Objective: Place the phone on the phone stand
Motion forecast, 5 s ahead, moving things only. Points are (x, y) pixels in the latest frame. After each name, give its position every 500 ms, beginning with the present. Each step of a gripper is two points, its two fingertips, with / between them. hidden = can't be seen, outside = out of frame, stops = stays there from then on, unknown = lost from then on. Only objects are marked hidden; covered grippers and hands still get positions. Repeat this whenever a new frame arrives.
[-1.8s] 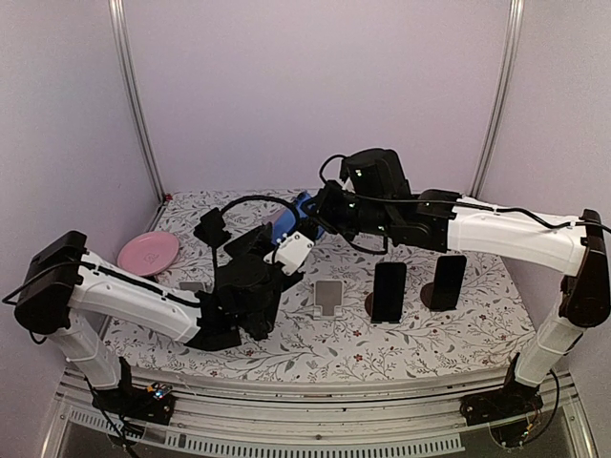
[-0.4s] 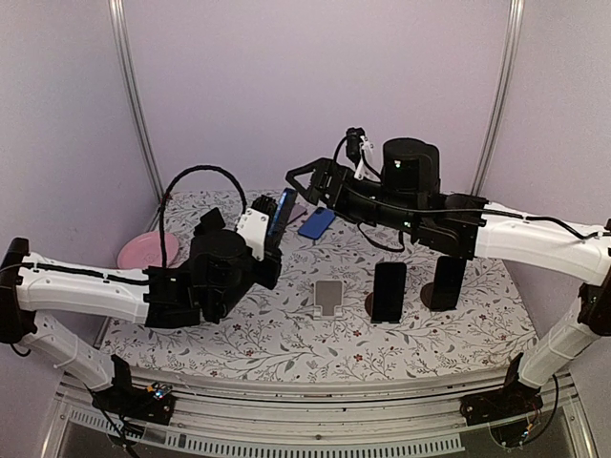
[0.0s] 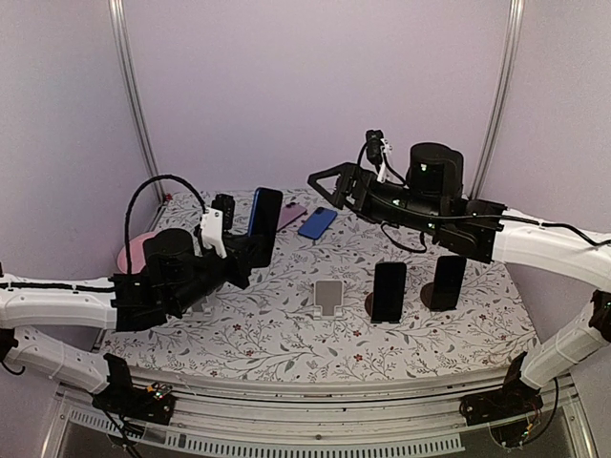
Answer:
blue phone: (264, 227) (273, 234) (291, 247) (297, 255) (298, 255) (301, 254) (306, 256) (314, 258) (319, 264) (320, 278) (324, 281)
robot's left gripper: (260, 237)/(262, 238) (270, 244)/(271, 244) (287, 256)/(288, 257) (294, 262)/(295, 263) (295, 263)/(296, 264) (298, 261)/(299, 262) (298, 260)/(303, 264) (275, 249)/(301, 261) (247, 248)/(276, 251) (235, 248)/(263, 249) (234, 251)/(262, 251)
robot's right gripper: (309, 181)/(334, 195) (304, 208)/(337, 218) (297, 207)/(335, 216) (290, 221)/(322, 230) (291, 221)/(319, 231) (285, 223)/(317, 233) (290, 226)/(320, 233) (302, 228)/(334, 234) (305, 239)/(338, 242) (304, 259)/(336, 258) (308, 263)/(340, 262)

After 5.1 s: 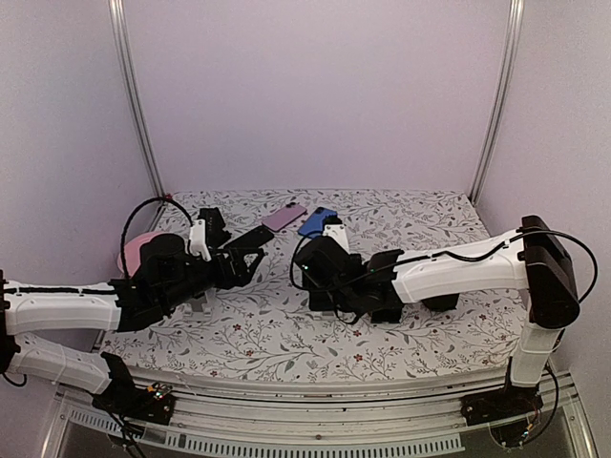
robot's left gripper: (234, 251)/(262, 251) (234, 252)/(262, 251) (235, 252)/(262, 251) (236, 252)/(263, 252) (238, 253)/(264, 252) (239, 254)/(265, 254) (239, 255)/(265, 255) (237, 256)/(264, 256) (222, 250)/(249, 246) (184, 273)/(215, 263) (173, 288)/(208, 279)
robot's right gripper: (309, 263)/(341, 262) (312, 270)/(343, 269) (313, 270)/(344, 269) (312, 270)/(346, 270) (308, 272)/(350, 271) (307, 262)/(350, 262) (306, 246)/(350, 248) (310, 231)/(355, 234) (315, 228)/(360, 229) stops

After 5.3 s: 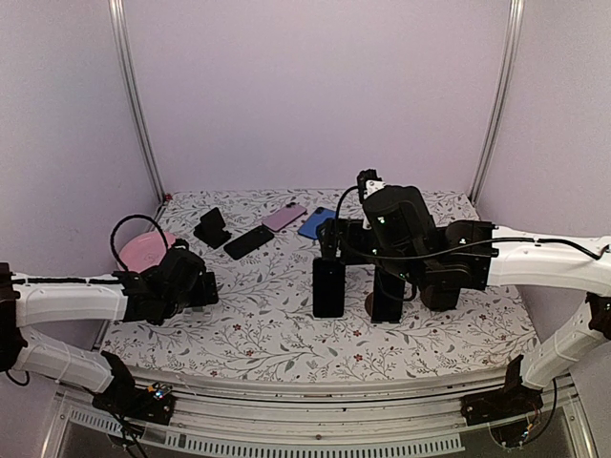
white phone stand: (196, 299) (196, 299) (211, 295) (226, 292) (250, 292) (274, 294) stops
robot's left gripper: (178, 287)/(213, 283) (184, 286)/(212, 286) (191, 284)/(216, 284) (214, 279)/(239, 278) (241, 282)/(266, 282) (259, 283)/(285, 282) (261, 282)/(290, 281) (257, 275)/(294, 273) (246, 231)/(281, 228) (269, 215)/(297, 220) (295, 216)/(318, 224)
robot's right gripper: (317, 231)/(362, 231) (318, 231)/(362, 231) (320, 236)/(364, 235) (320, 235)/(364, 235) (324, 234)/(368, 234) (328, 234)/(371, 234) (329, 233)/(373, 233) (329, 233)/(373, 233) (330, 232)/(374, 232) (340, 221)/(383, 222) (342, 218)/(386, 218)

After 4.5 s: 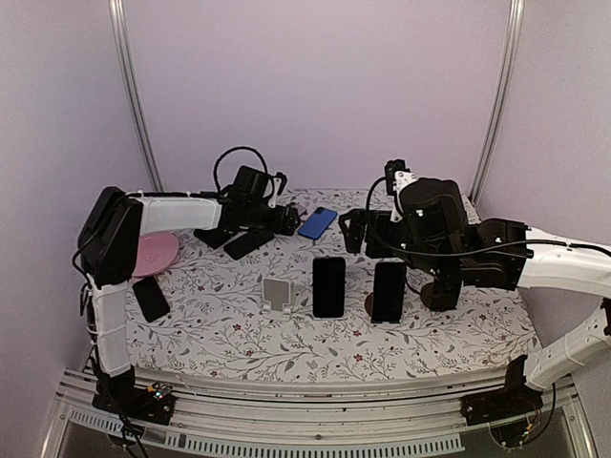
blue phone: (317, 222) (317, 222) (317, 222) (317, 222) (315, 225) (308, 232) (306, 234) (306, 234) (306, 234) (291, 242) (269, 254)
robot's left gripper: (271, 216)/(298, 222) (295, 217)/(319, 224) (298, 223)/(322, 231) (298, 225)/(320, 234) (300, 226)/(318, 235) (276, 247)/(291, 254) (272, 243)/(294, 251) (288, 238)/(315, 246) (293, 238)/(314, 245) (279, 245)/(300, 252) (250, 263)/(272, 268)
robot's right gripper: (340, 220)/(384, 221) (342, 218)/(386, 218) (338, 214)/(382, 213) (337, 215)/(382, 213) (341, 210)/(386, 209) (346, 209)/(390, 210) (351, 214)/(394, 216) (351, 215)/(394, 217) (352, 216)/(395, 218) stops

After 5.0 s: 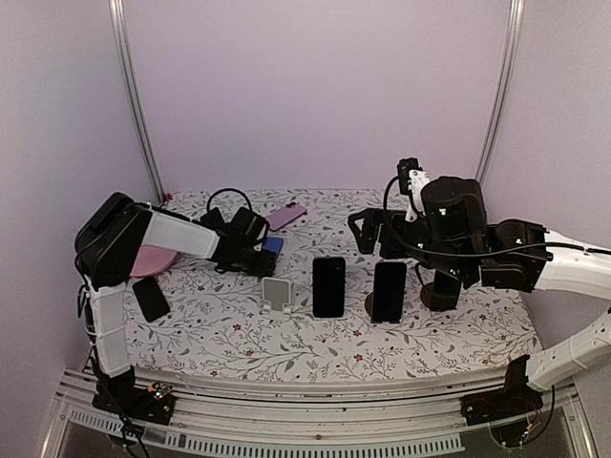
blue phone: (267, 256) (245, 275) (244, 274) (244, 273) (236, 278) (231, 267) (234, 246) (245, 237) (253, 234) (257, 233) (269, 217)
robot's left gripper: (248, 264)/(270, 269) (226, 283)/(250, 286) (226, 277)/(257, 282) (231, 272)/(255, 276) (223, 277)/(246, 282) (218, 265)/(242, 270) (222, 244)/(245, 250) (234, 231)/(257, 241) (240, 230)/(262, 241) (241, 224)/(271, 239) (240, 225)/(271, 246)
robot's right gripper: (350, 220)/(392, 221) (345, 222)/(387, 223) (344, 223)/(385, 224) (345, 221)/(386, 223) (331, 230)/(372, 230) (303, 227)/(343, 227) (277, 217)/(309, 221) (261, 208)/(290, 214) (258, 214)/(271, 220) (268, 217)/(270, 218) (282, 197)/(284, 199)

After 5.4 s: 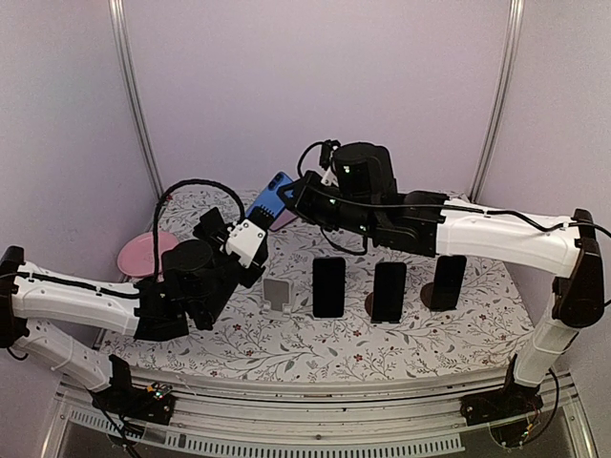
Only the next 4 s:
blue phone: (265, 204) (265, 199) (263, 198) (248, 198) (250, 216) (261, 232) (265, 236) stops
robot's left gripper: (245, 220)/(264, 233) (241, 211)/(257, 220) (253, 223)/(255, 225) (231, 208)/(233, 208) (245, 242)/(246, 243) (254, 251)/(255, 252) (258, 254)/(259, 255) stops
robot's right gripper: (281, 192)/(283, 194) (284, 186)/(286, 188) (285, 192)/(288, 195) (261, 177)/(290, 199) (260, 183)/(296, 194) (259, 192)/(296, 201) (255, 204)/(289, 211) stops

